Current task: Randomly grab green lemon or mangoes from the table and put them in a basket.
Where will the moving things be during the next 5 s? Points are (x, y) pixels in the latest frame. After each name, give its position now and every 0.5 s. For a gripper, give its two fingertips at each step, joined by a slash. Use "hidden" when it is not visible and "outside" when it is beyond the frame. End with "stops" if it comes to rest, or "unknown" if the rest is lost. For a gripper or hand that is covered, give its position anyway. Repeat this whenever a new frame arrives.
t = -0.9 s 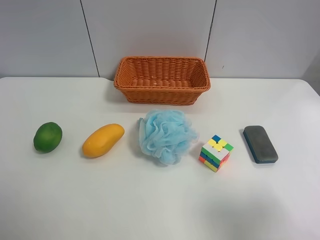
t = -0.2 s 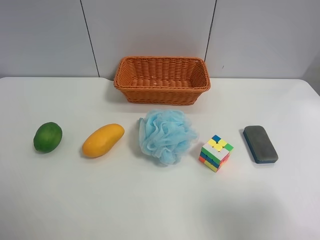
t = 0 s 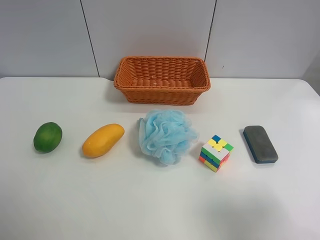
yellow mango: (103, 140) (103, 140) (103, 140) (103, 140) (103, 140) (103, 140) (103, 140) (103, 140) (108, 91) (127, 52) (159, 37)
black robot gripper: outside outside (0, 85)/(22, 99) (46, 106)/(80, 120) (75, 121)/(111, 138) (82, 133)/(114, 150) (86, 139)/(115, 157) (92, 142)/(110, 154) (96, 93)/(118, 104) (115, 55)/(138, 64) (148, 43)/(170, 48)

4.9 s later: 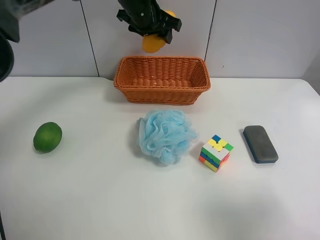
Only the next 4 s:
yellow mango: (158, 32) (163, 61) (175, 74) (182, 79) stops
black robot gripper: (147, 38)/(169, 43) (153, 66)/(172, 70) (150, 68)/(176, 73) (133, 53)/(166, 58) (77, 40)/(117, 44) (30, 40)/(75, 46) outside outside outside

